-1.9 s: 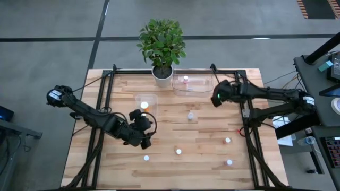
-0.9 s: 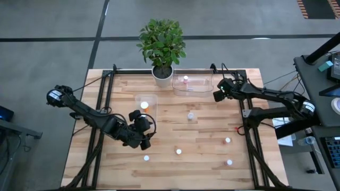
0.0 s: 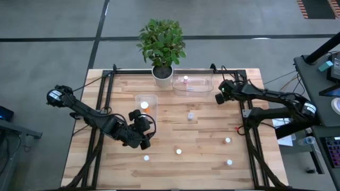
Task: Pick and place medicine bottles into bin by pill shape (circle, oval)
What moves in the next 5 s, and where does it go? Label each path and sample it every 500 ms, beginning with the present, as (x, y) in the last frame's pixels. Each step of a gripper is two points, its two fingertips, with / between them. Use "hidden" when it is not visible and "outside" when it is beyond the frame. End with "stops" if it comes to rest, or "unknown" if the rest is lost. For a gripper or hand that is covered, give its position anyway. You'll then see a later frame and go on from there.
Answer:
small white-capped medicine bottle: hidden (216, 99) (186, 110) (164, 114) (156, 113) hidden (155, 115) stops
robot's left gripper: (153, 123)/(156, 131) (144, 123)/(147, 131) (136, 106)/(140, 113) stops
robot's right gripper: (224, 93)/(227, 92) (212, 99)/(214, 98) (183, 111)/(183, 109) (159, 115)/(160, 112) (152, 110)/(153, 108) (150, 114)/(150, 111) (150, 116)/(151, 110) (160, 123)/(160, 116) (179, 134)/(181, 127) (188, 123)/(191, 116) (190, 115)/(194, 111)

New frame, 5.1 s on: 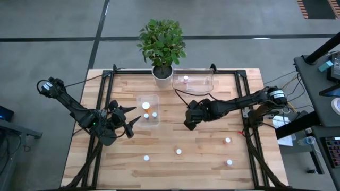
grey-white medicine bottle: hidden hidden hidden hidden hidden (156, 121) (150, 121) stops
robot's left gripper: (136, 108)/(141, 115) (137, 108)/(141, 115) (137, 108)/(141, 116) (137, 108)/(141, 116) (136, 107)/(140, 114) (135, 106)/(140, 114) (135, 106)/(140, 114) (135, 106)/(140, 114) (137, 109)/(141, 116) (150, 132)/(151, 141) (134, 173)/(135, 182)
robot's right gripper: (189, 116)/(193, 111) (186, 117)/(190, 113) (186, 116)/(191, 112) (187, 116)/(190, 114) (173, 116)/(175, 113) (152, 122)/(154, 118) (148, 119)/(150, 115) (147, 121)/(150, 115) (160, 128)/(162, 121) (181, 143)/(181, 135) (187, 142)/(186, 133)

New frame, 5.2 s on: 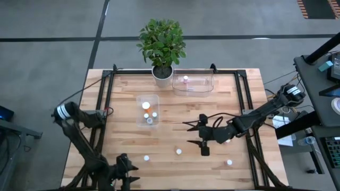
pink white-capped medicine bottle: (147, 158) (147, 158) (148, 157) (149, 157) (151, 156) (152, 155) (152, 156) (157, 146) (167, 122) (180, 98) (193, 82)
robot's left gripper: (138, 171)/(139, 179) (146, 159)/(148, 166) (149, 152)/(152, 158) (151, 155)/(152, 157) (154, 154)/(155, 157) (155, 152)/(156, 155) (156, 152)/(157, 155) (156, 152)/(157, 157) (150, 144)/(152, 152) (150, 142)/(153, 150) (151, 140)/(154, 148)
robot's right gripper: (187, 141)/(187, 132) (186, 141)/(185, 132) (186, 141)/(185, 132) (177, 148)/(177, 139) (157, 157)/(156, 148) (152, 161)/(151, 152) (152, 159)/(151, 153) (152, 158)/(151, 154) (163, 128)/(163, 123) (186, 81)/(188, 79) (193, 76)/(195, 75)

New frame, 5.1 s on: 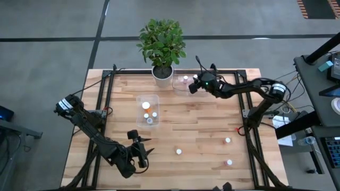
small amber medicine bottle: (178, 152) (178, 152) (178, 152) (179, 152) (181, 151) (182, 139) (182, 116) (183, 93) (183, 84) (181, 84) (179, 85)
robot's left gripper: (151, 140)/(154, 148) (151, 140)/(154, 148) (168, 145)/(169, 154) (177, 148)/(178, 157) (180, 148)/(181, 154) (185, 131)/(186, 134) (184, 82)/(186, 84) (183, 80)/(185, 82) (182, 81)/(185, 84) (183, 80)/(187, 85) (188, 97)/(191, 104)
robot's right gripper: (193, 76)/(195, 75) (192, 76)/(196, 73) (195, 95)/(198, 91) (196, 117)/(198, 112) (196, 118)/(198, 113) (200, 117)/(201, 112) (204, 115)/(205, 109) (204, 116)/(205, 110) (204, 116)/(205, 111) (207, 125)/(208, 120) (216, 146)/(217, 142)

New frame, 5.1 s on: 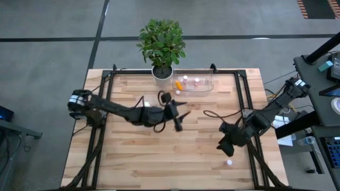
robot's left gripper: (187, 102)/(190, 109) (181, 117)/(184, 125) (175, 119)/(179, 127) (175, 119)/(179, 127) (171, 116)/(174, 124) (162, 113)/(165, 121) (157, 111)/(161, 119) (157, 111)/(161, 119) (157, 112)/(160, 120) stops
robot's right gripper: (217, 149)/(219, 145) (227, 141)/(230, 137) (224, 145)/(227, 141) (225, 144)/(227, 141) (210, 120)/(213, 117) (203, 81)/(205, 79) (202, 80)/(204, 77) (203, 80)/(207, 76) (211, 116)/(214, 112) (228, 155)/(232, 151) (229, 167)/(234, 162)

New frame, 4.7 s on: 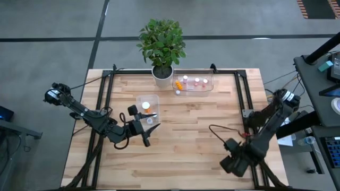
robot's left gripper: (157, 114)/(160, 122) (157, 114)/(160, 122) (152, 114)/(155, 122) (138, 107)/(141, 115) (134, 104)/(137, 112) (135, 105)/(137, 113) (134, 105)/(137, 113) (131, 105)/(133, 113) (126, 102)/(129, 109) (123, 98)/(127, 104) (125, 100)/(129, 106)
robot's right gripper: (230, 164)/(235, 160) (228, 167)/(233, 163) (227, 164)/(228, 162) (204, 107)/(206, 105) (195, 81)/(197, 79) (192, 82)/(193, 80) (191, 81)/(195, 77) (194, 104)/(195, 98) (211, 109)/(211, 102) (212, 113)/(211, 109) (218, 103)/(219, 97)

